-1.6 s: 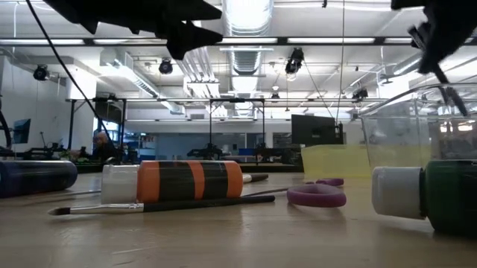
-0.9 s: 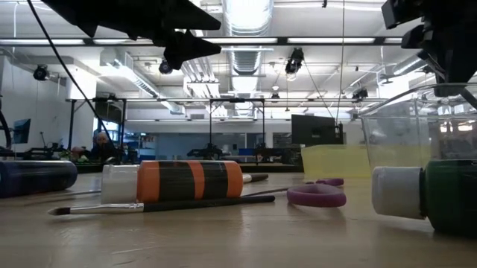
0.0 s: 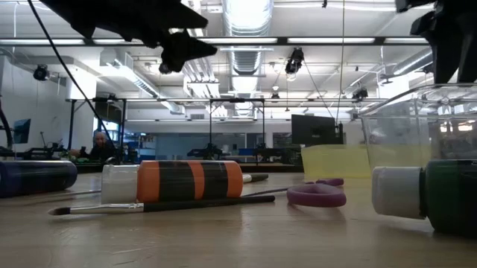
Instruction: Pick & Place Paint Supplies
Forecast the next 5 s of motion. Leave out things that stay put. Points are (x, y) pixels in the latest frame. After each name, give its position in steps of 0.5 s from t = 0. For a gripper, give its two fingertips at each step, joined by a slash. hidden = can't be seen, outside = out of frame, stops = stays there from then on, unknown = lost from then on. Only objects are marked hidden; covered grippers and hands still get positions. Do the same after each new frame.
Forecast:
long black paintbrush with silver ferrule: (162, 205) (162, 205) (162, 205) (162, 205) (162, 205) (164, 206) (168, 207) (168, 207) (168, 207) (168, 208) (174, 205)
robot's left gripper: (216, 49)/(203, 22) (206, 28)/outside (191, 101)/(142, 74) (85, 119)/outside (55, 137)/(10, 91) (56, 201)/(19, 178) (53, 240)/(14, 224) (48, 243)/(13, 229) (30, 248)/outside outside outside
robot's right gripper: (461, 87)/(440, 87) (420, 36)/(407, 45) (407, 24)/(399, 34) (409, 21)/(400, 32) (408, 20)/(399, 32) stops

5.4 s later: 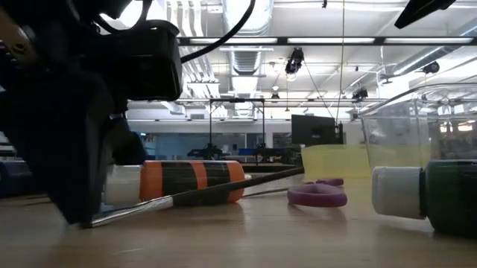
long black paintbrush with silver ferrule: (183, 199) (235, 149) (287, 98) (332, 50) (344, 17) (350, 17) (375, 20) (440, 7) (466, 45) hidden hidden
robot's left gripper: (91, 224)/(90, 224) (144, 141)/(144, 140) (235, 73)/(235, 73) (249, 69)/(249, 69) (264, 39)/(264, 39) (271, 28)/(271, 27) (271, 39)/(253, 16) (251, 40)/(227, 16) (241, 53)/(217, 31) (240, 54)/(216, 32) (242, 68)/(230, 53)
robot's right gripper: (408, 13)/(398, 27) outside/(383, 12) outside outside/(352, 4) (391, 22)/(353, 24) (375, 28)/(374, 28) (387, 46)/(386, 46) outside outside outside outside

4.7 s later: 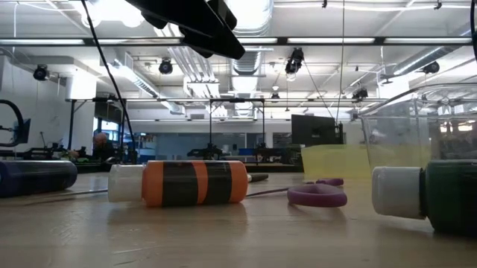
thick black paintbrush: (240, 179) (240, 179) (240, 179) (249, 173) (270, 157) (296, 119) (322, 56) (331, 32) (333, 30) (331, 31) (372, 33)
robot's left gripper: (240, 55)/(216, 32) (241, 87)/(246, 79) (232, 159)/(246, 161) (227, 181)/(235, 185) (230, 183)/(230, 183) (257, 123)/(257, 123) (279, 64)/(279, 64) (282, 53)/(282, 53) (283, 51)/(283, 51) (283, 50)/(284, 49) (247, 34)/(252, 35)
robot's right gripper: outside outside outside outside outside outside outside (369, 24)/(351, 25) (365, 32)/(354, 32) (360, 32)/(357, 33) (395, 43)/(392, 42)

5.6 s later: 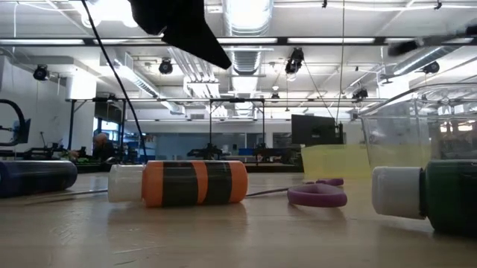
thick black paintbrush: (455, 36) (451, 87) (451, 100) hidden hidden hidden hidden hidden hidden hidden hidden
robot's left gripper: (225, 62)/(229, 65) (224, 66)/(228, 70) (224, 66)/(228, 70) (198, 88)/(198, 95) (190, 88)/(177, 90) (174, 90)/(148, 85) (143, 108)/(116, 106) (158, 101)/(143, 103) (163, 126)/(168, 128) (148, 153)/(150, 155) (150, 172)/(153, 175)

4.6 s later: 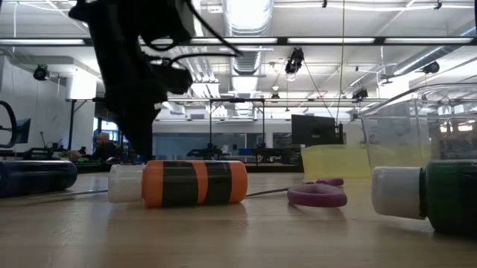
red-handled scissors: (130, 189) (130, 189) (127, 189) (110, 186) (197, 150) (212, 182) (212, 182) (212, 182) (212, 182) (214, 180) (215, 178)
robot's left gripper: (145, 161)/(147, 164) (155, 171)/(158, 173) (157, 184)/(160, 187) (159, 189)/(160, 189) (201, 145)/(201, 145) (224, 125)/(224, 125) (217, 137)/(217, 138) (172, 160)/(171, 161) (159, 188)/(157, 192) (165, 190)/(165, 190) (172, 186)/(172, 186)
robot's right gripper: outside outside outside outside outside/(466, 58) outside outside outside stops

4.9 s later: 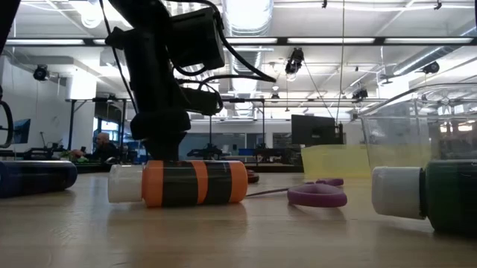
red-handled scissors: (215, 179) (216, 177) (216, 176) (216, 176) (221, 174) (224, 173) (223, 174) (225, 175) (226, 176) stops
robot's left gripper: (171, 187)/(171, 187) (180, 175)/(180, 175) (186, 168)/(186, 169) (182, 169)/(184, 174) (179, 191)/(181, 195) (193, 189)/(193, 189) (204, 173)/(205, 173) (244, 148)/(247, 149) (261, 150)/(264, 151) (253, 183)/(256, 185) (248, 190)/(248, 191)

